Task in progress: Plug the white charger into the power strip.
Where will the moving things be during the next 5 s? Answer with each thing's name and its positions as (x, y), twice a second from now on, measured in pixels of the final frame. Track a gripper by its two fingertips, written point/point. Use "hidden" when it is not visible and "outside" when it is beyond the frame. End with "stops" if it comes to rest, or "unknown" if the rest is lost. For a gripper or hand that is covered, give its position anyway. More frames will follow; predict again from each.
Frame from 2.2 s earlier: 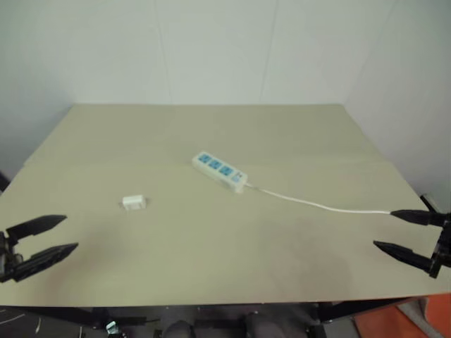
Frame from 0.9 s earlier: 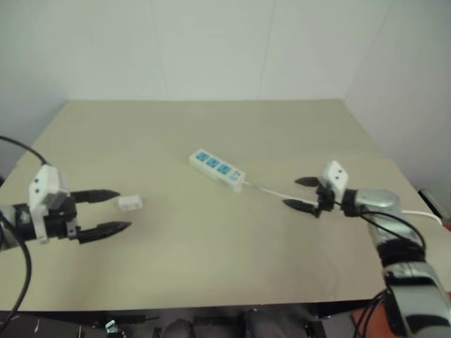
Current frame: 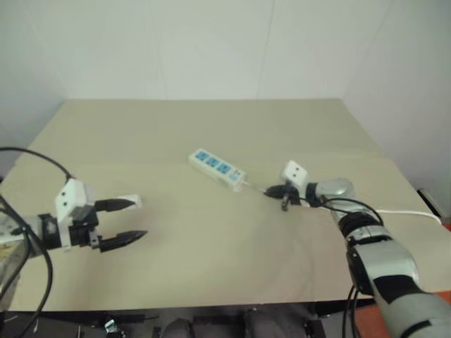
white power strip with blue sockets: (217, 170) (227, 183) (235, 195) (237, 199) (236, 199) (229, 205) (214, 219) (204, 225) (201, 224) stops
white charger: (130, 203) (134, 202) (135, 202) (135, 201) (134, 202) (132, 202) (129, 203) (124, 205) stops
left gripper: (136, 203)/(148, 232) (142, 197)/(153, 227) (146, 195)/(156, 224) (149, 194)/(158, 223) (150, 193)/(160, 222) (153, 186)/(161, 213) (162, 169)/(165, 194) (154, 175)/(153, 197) (137, 190)/(136, 210) (129, 198)/(127, 215) (128, 198)/(127, 210)
right gripper: (266, 189)/(263, 194) (272, 196)/(263, 204) (276, 195)/(259, 208) (268, 201)/(248, 218) (262, 205)/(242, 221) (253, 207)/(237, 224) (241, 214)/(229, 237) (231, 217)/(222, 243) (229, 217)/(218, 242) stops

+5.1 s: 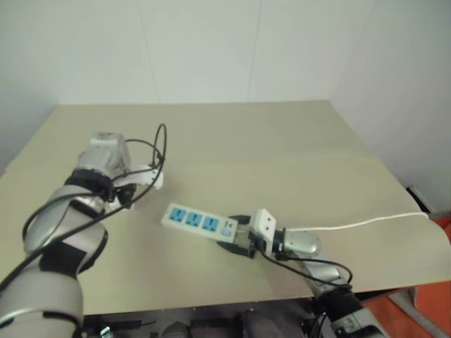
white power strip with blue sockets: (199, 223) (199, 223) (201, 231) (200, 235) stops
white charger: (121, 204) (160, 185) (194, 181) (211, 200) (211, 221) (210, 227) (210, 230) (211, 232) (210, 233) stops
left gripper: (128, 198)/(127, 209) (165, 176)/(165, 186) (194, 169)/(196, 180) (210, 188)/(212, 199) (212, 209)/(213, 221) (211, 216)/(211, 228) (212, 219)/(212, 231) (213, 222)/(213, 234) (212, 224)/(212, 236) (211, 225)/(211, 238) (209, 226)/(209, 241)
right gripper: (228, 217)/(216, 242) (228, 217)/(217, 243) (228, 221)/(221, 248) (227, 223)/(223, 250) stops

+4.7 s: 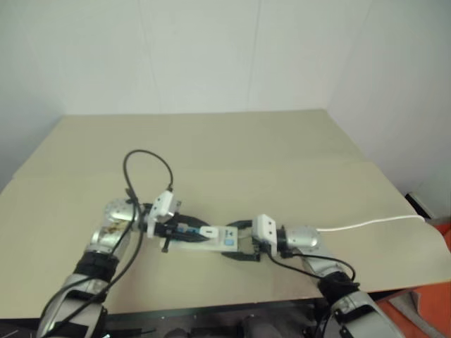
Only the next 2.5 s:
white power strip with blue sockets: (198, 238) (198, 238) (198, 238) (202, 235) (208, 234) (208, 234)
white charger: (209, 236) (209, 236) (209, 236) (213, 232) (220, 232) (220, 232)
left gripper: (211, 226)/(211, 239) (207, 227)/(209, 243) (204, 224)/(199, 254) (175, 204)/(173, 235) (143, 219)/(148, 251) (149, 217)/(154, 249)
right gripper: (225, 225)/(221, 253) (225, 225)/(221, 253) (224, 225)/(220, 253) (229, 223)/(225, 254) (303, 223)/(301, 255) (313, 227)/(309, 261)

